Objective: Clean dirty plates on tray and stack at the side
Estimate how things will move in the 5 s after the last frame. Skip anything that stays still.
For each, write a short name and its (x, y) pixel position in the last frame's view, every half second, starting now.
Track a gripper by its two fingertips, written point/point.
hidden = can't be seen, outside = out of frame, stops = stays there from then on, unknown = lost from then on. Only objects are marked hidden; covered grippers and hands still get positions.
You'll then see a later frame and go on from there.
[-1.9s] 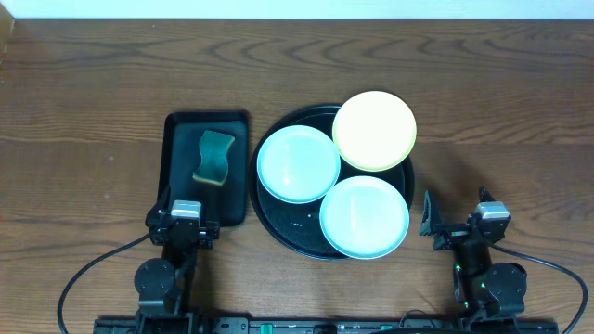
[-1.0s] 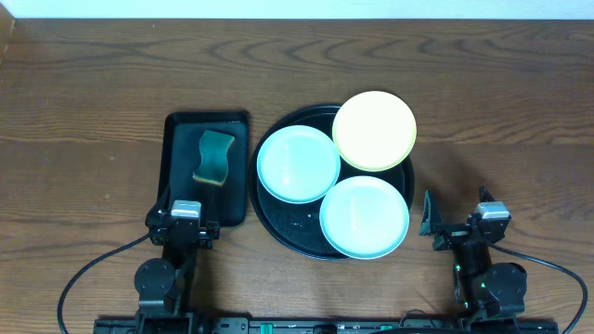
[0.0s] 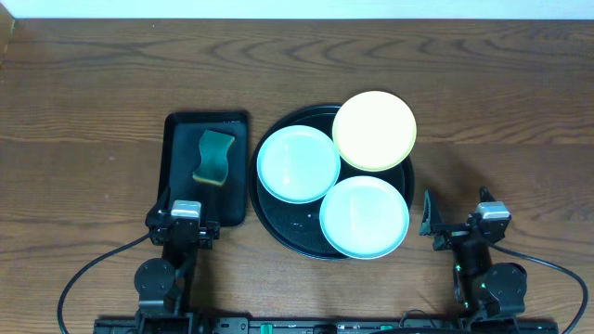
robot's left gripper: (172, 187)/(211, 192) (172, 187)/(211, 192) (175, 165)/(216, 175) (180, 142)/(219, 149) (203, 152)/(237, 148) (168, 152)/(205, 143) (166, 147)/(203, 138) (168, 143)/(204, 133) (178, 157)/(212, 149) (199, 155)/(224, 154) (215, 158)/(217, 158)
robot's right gripper: (431, 191)/(480, 189) (435, 187)/(485, 185) (444, 170)/(498, 164) (431, 126)/(483, 125) (397, 119)/(434, 117) (347, 150)/(367, 153) (333, 164)/(345, 166) (333, 165)/(340, 166) stops

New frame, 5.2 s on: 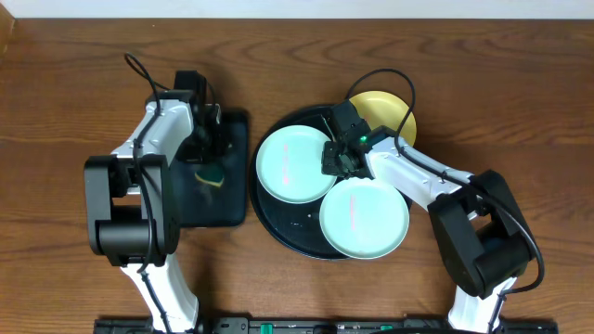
green and yellow sponge: (212, 160) (205, 152) (198, 145) (198, 145) (248, 146) (279, 163) (294, 154) (288, 160) (294, 164) stops
robot's left gripper: (214, 159)/(216, 159) (195, 134)/(198, 134) (193, 136)/(195, 136) (192, 136)/(195, 136) (243, 136)/(246, 135) (283, 163)/(286, 163) (300, 146)/(302, 146) (283, 160)/(286, 160) (301, 161)/(304, 161) (283, 170)/(285, 169) (298, 165)/(300, 164)

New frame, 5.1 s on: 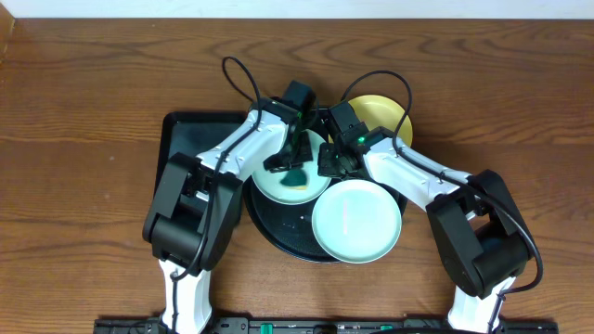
green and yellow sponge: (294, 166) (298, 171) (291, 162) (254, 147) (222, 145) (206, 149) (190, 153) (184, 155) stops
mint green plate: (292, 166) (294, 166) (296, 160) (296, 157) (294, 150) (291, 140) (287, 129) (289, 112) (297, 119) (298, 141) (385, 138)
robot's left gripper: (289, 166)/(291, 165) (285, 176)/(288, 176) (301, 159)/(303, 159) (250, 134)/(252, 133) (199, 146)/(201, 145) (176, 147)/(179, 146) stops
robot's right gripper: (332, 166)/(332, 166) (331, 165)/(331, 165) (336, 162)/(336, 162) (335, 162)/(335, 162) (334, 160)/(334, 160) (335, 142)/(335, 142) (327, 128)/(327, 128) (318, 108)/(318, 108) (322, 107)/(322, 107) (323, 135)/(323, 135) (420, 120)/(420, 120)

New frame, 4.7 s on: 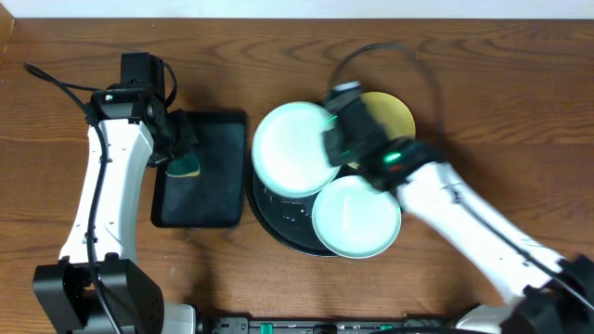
green and yellow sponge: (184, 155) (184, 155) (184, 155) (184, 155) (184, 155) (184, 155) (189, 152) (197, 149) (211, 148) (252, 152) (293, 157)
mint green plate: (296, 149) (445, 131) (484, 156) (469, 172) stops
yellow plate: (373, 132) (373, 132) (373, 132) (373, 132) (373, 132) (373, 132) (354, 138) (329, 146) (310, 152) stops
robot's left gripper: (176, 148)/(179, 147) (176, 148)/(179, 147) (176, 149)/(179, 148) (176, 149)/(179, 148) (176, 148)/(179, 147) (176, 147)/(179, 146) (176, 147)/(179, 146) (176, 147)/(179, 146) (208, 134)/(211, 133) (293, 137)/(295, 137) (300, 155)/(303, 155)
robot's right gripper: (335, 131)/(335, 131) (491, 142)/(491, 142) (525, 177)/(525, 177) (502, 194)/(506, 199) (488, 132)/(509, 142) (414, 130)/(434, 131) (410, 131)/(410, 131) (378, 128)/(378, 128) (348, 146)/(348, 146) stops

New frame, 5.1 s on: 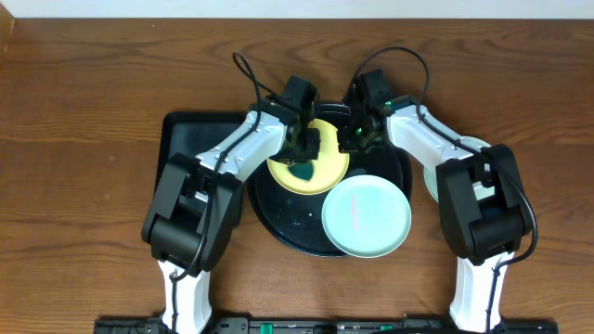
green and yellow sponge: (302, 158) (289, 152) (302, 160) (291, 150) (289, 165) (289, 152) (294, 150) (303, 158) (274, 152) (246, 147) (217, 141)
mint green plate: (367, 216) (366, 215) (367, 214) (367, 213) (370, 213) (367, 214) (366, 214) (367, 213) (361, 217) (355, 221) (349, 225)
yellow plate: (308, 156) (307, 155) (307, 156) (307, 155) (306, 158) (306, 156) (306, 156) (305, 156) (311, 147) (317, 139) (322, 130)
robot's left gripper: (308, 155)/(310, 156) (283, 144)/(286, 143) (307, 164)/(309, 165) (290, 136)/(292, 136) (294, 165)/(296, 165) (300, 140)/(302, 141) (280, 151)/(282, 152) (309, 154)/(311, 155) (273, 141)/(275, 141) (216, 129)/(218, 128) (213, 129)/(215, 129)
robot's right gripper: (344, 145)/(344, 145) (343, 144)/(343, 144) (342, 143)/(342, 143) (343, 143)/(343, 143) (341, 144)/(341, 144) (342, 144)/(342, 144) (341, 144)/(341, 144) (342, 144)/(342, 144) (342, 144)/(342, 144) (357, 133)/(357, 133) (358, 114)/(358, 114)

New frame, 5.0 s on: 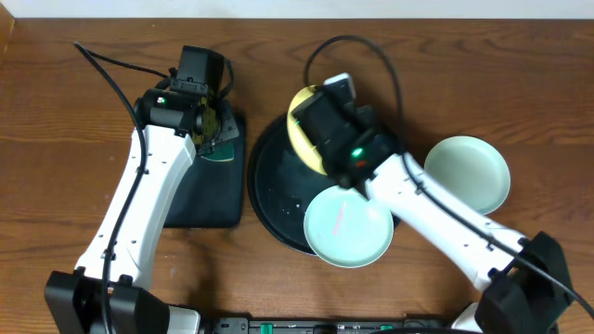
green and yellow sponge: (217, 141) (217, 141) (217, 141) (217, 141) (217, 141) (217, 141) (217, 141) (217, 141) (223, 141) (265, 144) (297, 148)
yellow plate: (322, 130) (338, 111) (345, 103) (334, 130) (316, 152) (315, 151) (314, 151) (314, 149) (330, 143) (330, 149) (330, 149)
robot's left gripper: (213, 129)/(215, 129) (213, 129)/(215, 129) (213, 129)/(215, 129) (213, 129)/(215, 129) (213, 129)/(215, 129) (213, 129)/(215, 129) (213, 129)/(215, 129) (213, 129)/(215, 129) (214, 131)/(217, 130) (271, 137)/(274, 136) (312, 145)/(315, 145)
robot's right gripper: (358, 114)/(358, 114) (366, 107)/(366, 107) (374, 101)/(374, 101) (366, 120)/(366, 120) (349, 142)/(356, 141) (331, 129)/(353, 118) (341, 133)/(347, 131) (345, 131)/(345, 131) (370, 138)/(370, 138) (371, 149)/(371, 149) (370, 149)/(370, 149)

